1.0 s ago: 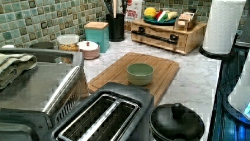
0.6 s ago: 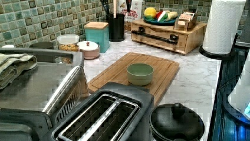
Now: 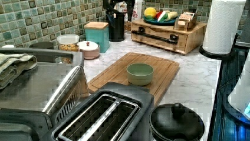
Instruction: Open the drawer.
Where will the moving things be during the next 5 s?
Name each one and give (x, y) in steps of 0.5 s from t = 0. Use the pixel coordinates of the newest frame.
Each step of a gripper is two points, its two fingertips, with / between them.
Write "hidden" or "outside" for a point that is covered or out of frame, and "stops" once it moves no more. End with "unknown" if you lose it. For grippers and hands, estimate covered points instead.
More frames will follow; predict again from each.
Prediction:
black robot gripper: (112, 26)/(130, 21) (134, 33)/(145, 27) (144, 26)/(155, 20) (143, 29)/(154, 23) (143, 31)/(154, 26) (143, 33)/(154, 28) (142, 34)/(153, 29) (143, 36)/(153, 30) (146, 41)/(156, 35) (147, 44)/(157, 38) (148, 48)/(158, 42)

